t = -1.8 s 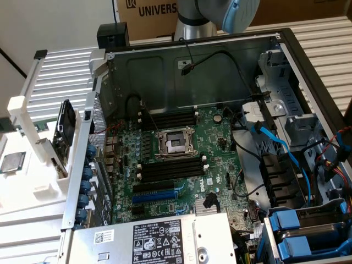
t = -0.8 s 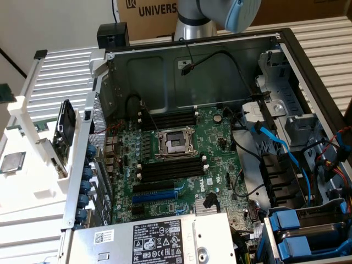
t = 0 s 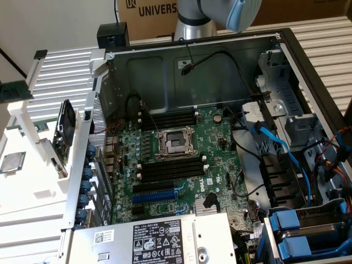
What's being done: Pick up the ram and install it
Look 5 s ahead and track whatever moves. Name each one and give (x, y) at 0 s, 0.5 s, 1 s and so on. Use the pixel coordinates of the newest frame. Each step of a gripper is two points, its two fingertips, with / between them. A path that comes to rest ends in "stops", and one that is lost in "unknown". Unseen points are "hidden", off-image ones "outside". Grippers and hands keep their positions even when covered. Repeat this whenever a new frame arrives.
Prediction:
green RAM stick: (4, 92) (6, 92) (8, 92) (14, 92) (21, 91) (31, 90) (42, 88) (55, 85) (68, 82) (83, 80) (99, 77)
black robot gripper: outside outside (8, 93)/(9, 89) (19, 92)/(20, 87) (28, 91)/(30, 86) (39, 90)/(40, 85) (51, 87)/(52, 83) (64, 84)/(65, 80) (78, 81)/(78, 77) (93, 78)/(93, 74) (108, 76)/(109, 71)

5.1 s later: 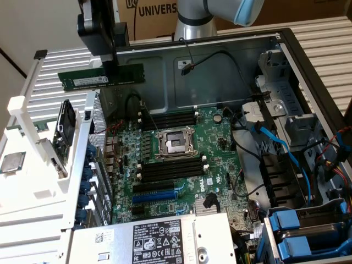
green RAM stick: (102, 77) (118, 75) (134, 73) (151, 71) (160, 71) (162, 75) (165, 79) (167, 82) (167, 82) (168, 91) (169, 111)
black robot gripper: (112, 75)/(112, 71) (128, 73)/(129, 69) (145, 71)/(146, 67) (162, 70)/(162, 65) (171, 69)/(171, 65) (173, 73)/(173, 69) (176, 78)/(176, 73) (178, 81)/(178, 77) (178, 81)/(178, 77) (178, 89)/(178, 85) (179, 110)/(179, 105)

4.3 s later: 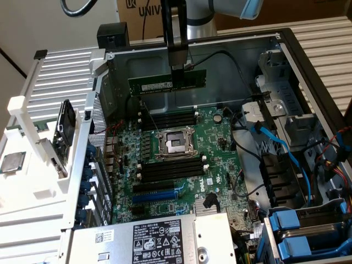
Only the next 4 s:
green RAM stick: (167, 82) (168, 103) (169, 123) (171, 143) (172, 163) (172, 171) stops
black robot gripper: (178, 81)/(178, 77) (179, 102)/(179, 97) (180, 122)/(179, 118) (180, 142)/(180, 138) (181, 162)/(181, 158) (181, 168)/(181, 164) (181, 164)/(180, 158) stops

